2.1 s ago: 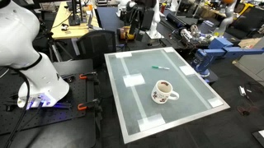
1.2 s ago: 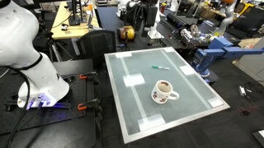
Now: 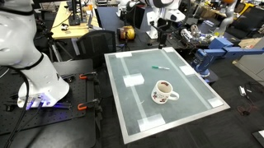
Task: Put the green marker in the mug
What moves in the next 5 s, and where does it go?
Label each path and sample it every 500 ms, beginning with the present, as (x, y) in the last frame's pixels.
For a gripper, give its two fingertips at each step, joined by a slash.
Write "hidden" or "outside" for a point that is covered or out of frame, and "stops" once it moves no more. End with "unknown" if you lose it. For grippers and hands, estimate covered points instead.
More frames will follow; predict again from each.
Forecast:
green marker: (160, 68) (160, 68) (160, 68) (160, 68) (160, 68) (160, 68) (161, 67) (161, 66) (162, 64) (165, 59) (168, 60)
gripper: (161, 48)/(159, 42) (161, 58)/(161, 51) (157, 67)/(158, 59) (158, 67)/(159, 60) (161, 68)/(161, 61) (162, 71)/(162, 64) (163, 69)/(162, 66) (162, 68)/(162, 67) (163, 65)/(163, 64) (168, 60)/(167, 59) (167, 60)/(167, 59)

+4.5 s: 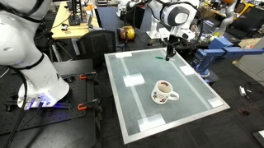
green marker: (165, 59) (168, 60) (171, 61) (177, 63) (182, 65) (181, 65) (179, 65) (176, 65) (173, 69) (169, 74) (166, 83)
gripper: (167, 60)/(167, 59) (167, 60)/(167, 59) (173, 63)/(173, 62) (178, 64)/(179, 64) (184, 66)/(185, 65) (180, 65)/(182, 65) (176, 65)/(178, 65) (178, 65)/(180, 65) (174, 67)/(177, 68) (169, 73)/(172, 74) (164, 80)/(167, 80)

